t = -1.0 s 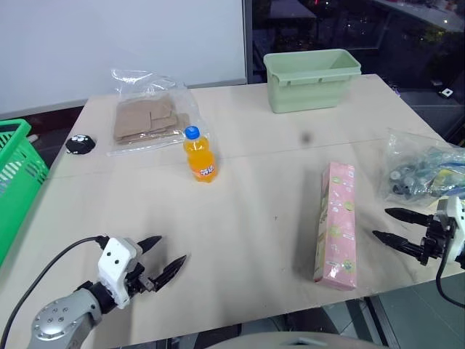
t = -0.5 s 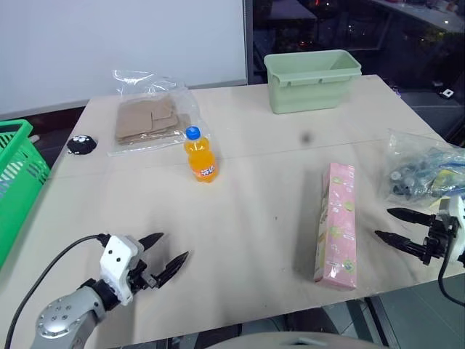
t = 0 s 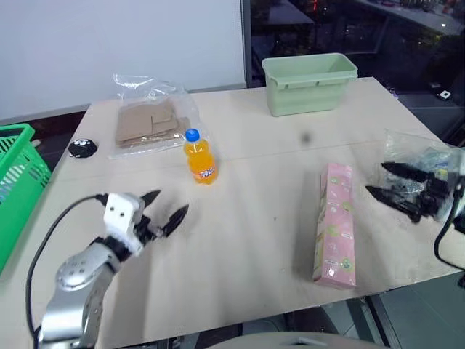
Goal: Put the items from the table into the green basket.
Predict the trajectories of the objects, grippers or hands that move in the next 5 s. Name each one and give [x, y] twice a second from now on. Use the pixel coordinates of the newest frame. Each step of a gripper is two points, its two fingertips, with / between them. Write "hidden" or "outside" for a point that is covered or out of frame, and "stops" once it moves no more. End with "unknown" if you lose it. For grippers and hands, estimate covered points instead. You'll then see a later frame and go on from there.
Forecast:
orange soda bottle: [201, 156] [201, 156] [201, 156] [201, 156] hidden hidden hidden [7, 234] hidden hidden hidden
long pink tissue pack: [335, 226] [335, 226] [335, 226] [335, 226] [340, 231] [347, 238] [348, 239] [348, 239] [335, 230] [323, 224] [311, 212]
left gripper: [161, 190]/[189, 204] [171, 167]/[203, 174] [181, 161]/[210, 166] [191, 155]/[218, 158] outside outside outside outside [144, 137]/[169, 162] [165, 162]/[179, 196] [180, 165]/[191, 198]
right gripper: [365, 186]/[380, 164] [322, 193]/[333, 159] [320, 193]/[333, 159] [319, 193]/[332, 159] [307, 192]/[316, 156] [291, 190]/[295, 153] [287, 192]/[290, 153] [287, 189]/[292, 152] [313, 205]/[328, 177] [314, 210]/[341, 200] [297, 202]/[325, 197]

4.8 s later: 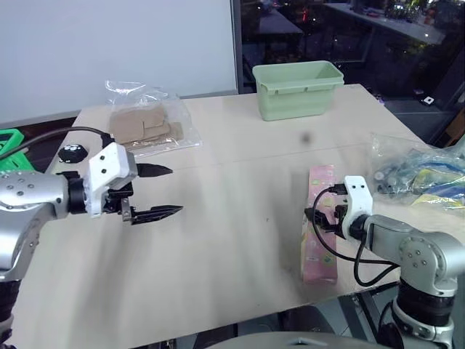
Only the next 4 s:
long pink tissue pack: [320, 224] [296, 194] [268, 172] [248, 166] [220, 145] hidden hidden hidden hidden
left gripper: [174, 171]/[183, 207] [189, 156]/[202, 183] [209, 140]/[226, 158] [228, 130]/[246, 140] [205, 110]/[221, 112] outside outside outside [74, 100]/[109, 111]
right gripper: [304, 211]/[335, 207] [285, 190]/[311, 183] [260, 179]/[284, 168] [237, 182]/[265, 166] [265, 178]/[286, 154] [301, 166]/[307, 132] [295, 165]/[296, 126] [289, 167]/[290, 128] [293, 168]/[298, 135]

